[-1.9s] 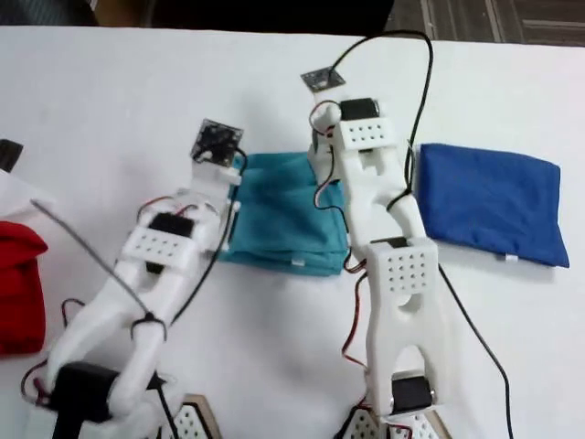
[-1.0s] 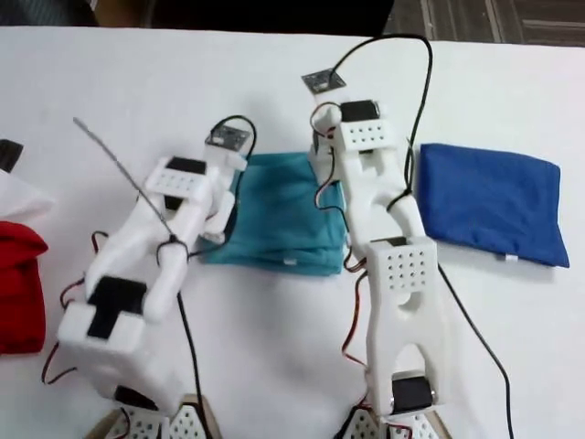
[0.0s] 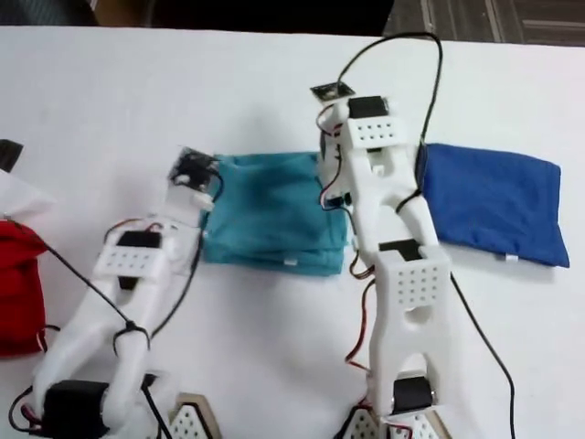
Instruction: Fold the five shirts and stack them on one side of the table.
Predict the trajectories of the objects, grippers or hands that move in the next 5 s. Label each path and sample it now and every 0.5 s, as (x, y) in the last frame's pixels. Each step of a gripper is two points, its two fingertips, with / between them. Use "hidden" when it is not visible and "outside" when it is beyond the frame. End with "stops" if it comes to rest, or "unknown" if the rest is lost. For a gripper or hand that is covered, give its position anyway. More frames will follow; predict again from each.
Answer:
teal shirt: (275, 213) (275, 213) (276, 214) (276, 214) (275, 215) (271, 216) (265, 219) (258, 222) (312, 189) (381, 148) (422, 162)
left gripper: (163, 249)/(172, 252) (143, 247)/(152, 249) stops
right gripper: (331, 203)/(346, 181) (322, 208)/(335, 177) (317, 210)/(332, 181) (313, 212)/(328, 184) (310, 216)/(322, 190) (305, 220)/(313, 197) (296, 223)/(303, 204) (288, 227)/(294, 211) (334, 187)/(341, 175) (393, 135)/(402, 128) (450, 149)/(459, 142)

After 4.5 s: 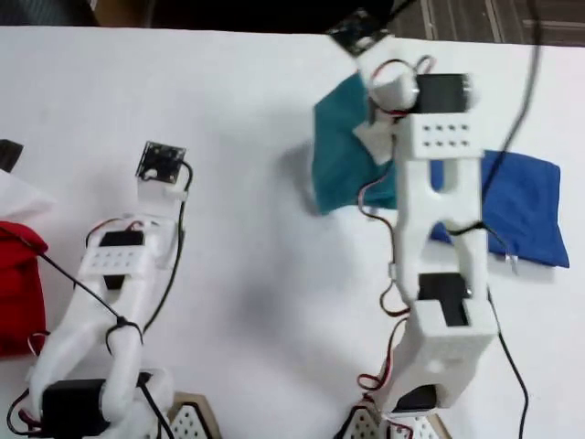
teal shirt: (381, 148) (422, 162) (462, 176) (495, 188) (499, 193) (502, 197) stops
right gripper: (393, 135)/(402, 128) (450, 149)/(459, 142) (507, 163)/(516, 157) (552, 174)/(562, 169) (552, 176)/(568, 172) (553, 178)/(573, 174) (541, 168)/(567, 164) (495, 191)/(522, 187) (449, 223)/(471, 217) (445, 218)/(463, 211) (460, 236)/(476, 230)

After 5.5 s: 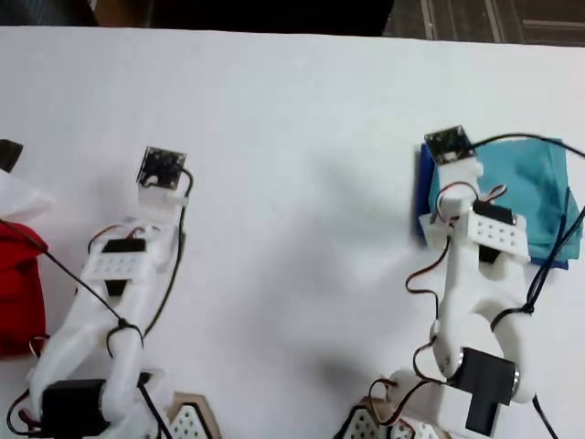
red shirt: (18, 287) (18, 287) (18, 287) (18, 287) (18, 287) (18, 287) (18, 287) (18, 287) (19, 287) (80, 218) (163, 160)
left gripper: (143, 250)/(152, 252) (143, 250)/(152, 252) (143, 250)/(152, 252) (143, 250)/(152, 252) (135, 250)/(144, 252) (98, 250)/(108, 252) outside outside outside outside (156, 133)/(164, 138)
right gripper: (446, 230)/(463, 225) (536, 185)/(556, 184) (510, 173)/(528, 172) (483, 161)/(501, 160) (446, 164)/(461, 161) (361, 223)/(374, 216) (303, 261)/(314, 252) stops

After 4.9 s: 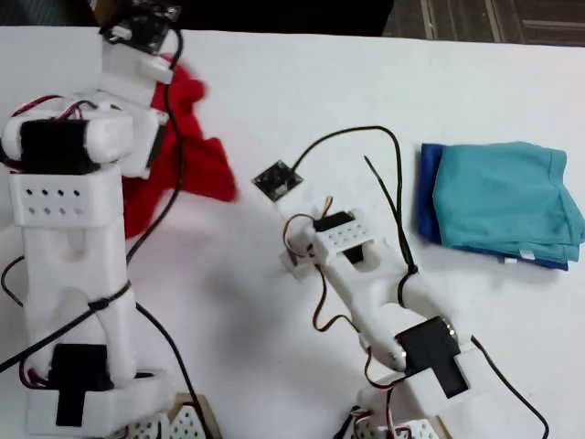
red shirt: (156, 158) (187, 168) (194, 190) (195, 188) (197, 187) (198, 185) (228, 169) (250, 162) (251, 163) (249, 164) (247, 169)
left gripper: (150, 131)/(158, 135) (179, 142)/(187, 146) (152, 140)/(210, 159) outside outside outside (14, 230)/(69, 242) (68, 209)/(119, 225) (119, 195)/(162, 213) (138, 204)/(153, 212) (127, 214)/(135, 220)
right gripper: (301, 261)/(312, 252) (301, 261)/(312, 252) (301, 261)/(312, 252) (264, 258)/(274, 249) (227, 256)/(236, 247) (190, 253)/(197, 245) (308, 190)/(316, 184) (376, 159)/(402, 151) (399, 150)/(435, 139) (402, 149)/(439, 138) (384, 151)/(420, 138)

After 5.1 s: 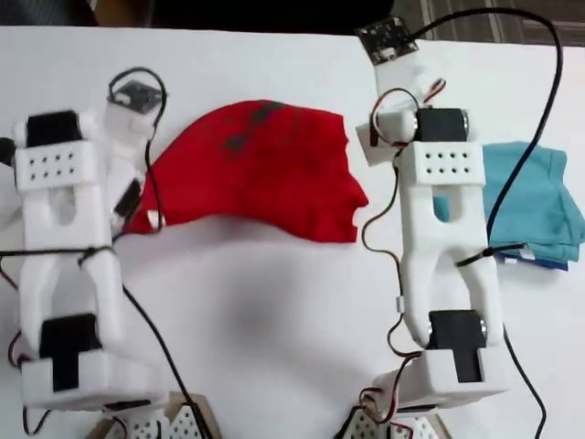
red shirt: (247, 170) (237, 191) (232, 197) (235, 183) (243, 171) (251, 166) stops
left gripper: (123, 216)/(132, 221) (99, 239)/(126, 253) (92, 243)/(132, 258) (111, 216)/(153, 223) (107, 191)/(156, 193) (87, 183)/(140, 187) (97, 202)/(137, 219) (112, 225)/(131, 247) (120, 232)/(129, 242) (121, 230)/(129, 239) (123, 229)/(130, 236)
right gripper: (379, 151)/(416, 138) (346, 172)/(380, 156) (322, 183)/(350, 168) (315, 178)/(331, 169) (318, 166)/(330, 160) (336, 167)/(355, 157) (350, 207)/(373, 189) (355, 234)/(377, 212) (351, 235)/(374, 214) (343, 232)/(368, 213) (335, 229)/(361, 213)

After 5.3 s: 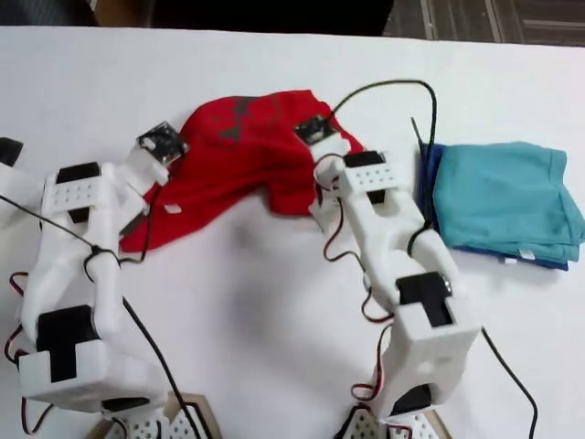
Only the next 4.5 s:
red shirt: (251, 166) (251, 166) (250, 166) (250, 166) (249, 165) (247, 163) (238, 161) (253, 178) (277, 215) (306, 288)
left gripper: (123, 228)/(130, 234) (123, 228)/(130, 234) (123, 228)/(130, 234) (123, 228)/(130, 234) (123, 228)/(130, 234) (118, 217)/(124, 223) (90, 166)/(98, 171) (43, 151)/(54, 160) (2, 162)/(18, 176) (3, 226)/(23, 238)
right gripper: (330, 227)/(357, 212) (332, 214)/(358, 199) (325, 210)/(348, 197) (322, 209)/(337, 200) (328, 202)/(336, 196) (346, 172)/(354, 165) (362, 124)/(371, 114) (411, 123)/(431, 90) (471, 156)/(506, 96) (526, 256)/(574, 181)

